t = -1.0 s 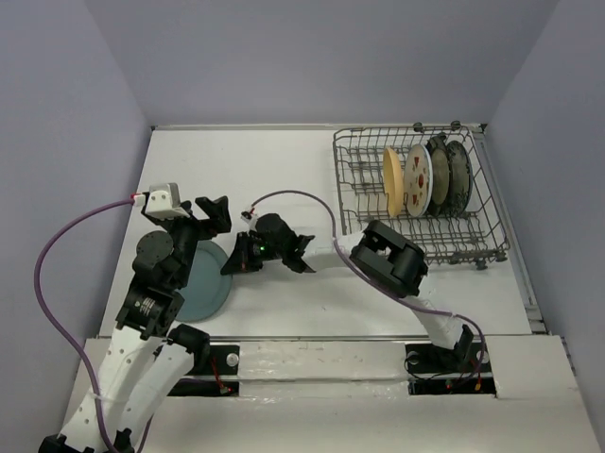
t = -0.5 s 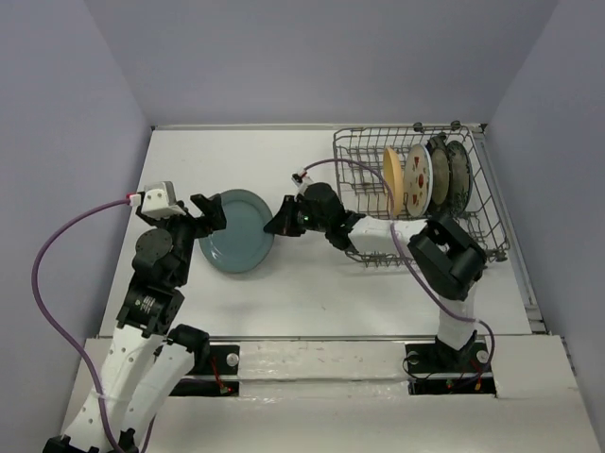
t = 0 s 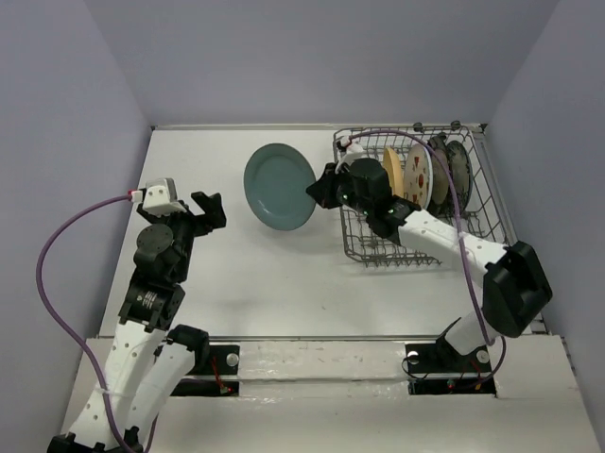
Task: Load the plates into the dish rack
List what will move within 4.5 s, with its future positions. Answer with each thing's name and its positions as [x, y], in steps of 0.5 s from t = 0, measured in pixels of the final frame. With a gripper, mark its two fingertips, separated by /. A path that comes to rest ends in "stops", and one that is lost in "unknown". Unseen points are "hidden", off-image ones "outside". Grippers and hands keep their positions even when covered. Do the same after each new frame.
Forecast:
teal plate: [280, 187] [347, 151] [363, 152] [367, 168] [366, 178] stops
robot's left gripper: [183, 200]/[218, 193] [187, 198]/[221, 195] [194, 199]/[229, 198] [197, 199]/[231, 199] [198, 199]/[232, 200] [199, 199]/[233, 200] [201, 199]/[234, 199] [201, 199]/[235, 199] [202, 199]/[235, 198] [194, 191]/[228, 191]
robot's right gripper: [308, 188]/[308, 188] [374, 152]/[374, 152] [380, 154]/[381, 154] [380, 163]/[380, 163] [379, 175]/[380, 174] [373, 173]/[384, 173] [370, 167]/[393, 168] [368, 161]/[400, 162] [405, 147]/[441, 149] [434, 173]/[468, 170]

